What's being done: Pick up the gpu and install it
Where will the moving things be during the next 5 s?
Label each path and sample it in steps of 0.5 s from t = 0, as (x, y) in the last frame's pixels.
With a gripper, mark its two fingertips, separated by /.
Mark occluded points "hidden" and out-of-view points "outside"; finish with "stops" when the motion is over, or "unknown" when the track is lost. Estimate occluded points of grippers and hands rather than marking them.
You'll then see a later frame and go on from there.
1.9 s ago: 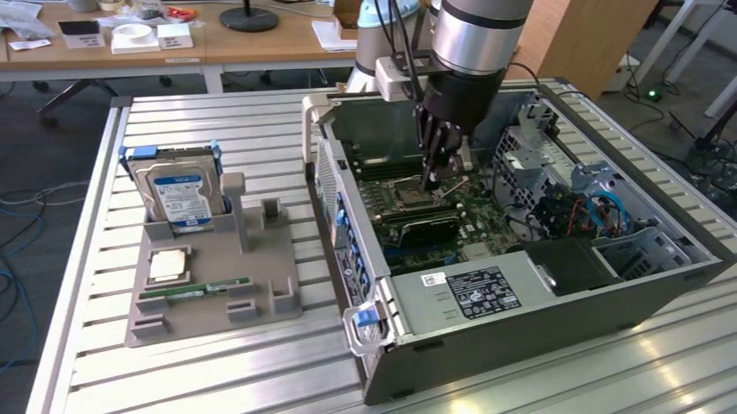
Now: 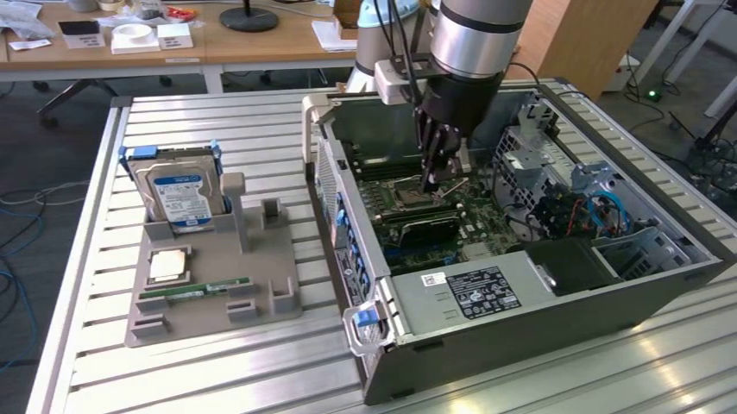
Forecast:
gripper: (427, 189)/(427, 190) (427, 190)/(427, 190) (426, 193)/(426, 193) (424, 196)/(425, 196) (424, 197)/(425, 197) (424, 198)/(424, 198) (424, 199)/(424, 199) (424, 199)/(424, 200) (423, 200)/(423, 201) stops

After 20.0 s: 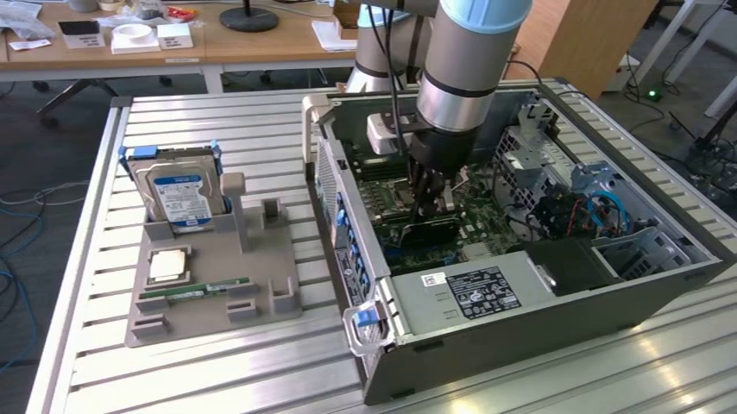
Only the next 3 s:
gripper: (417, 220)/(417, 221) (417, 219)/(417, 220) (419, 215)/(419, 215) (421, 208)/(421, 209) (424, 198)/(424, 198) (427, 187)/(427, 187) (430, 176)/(431, 177)

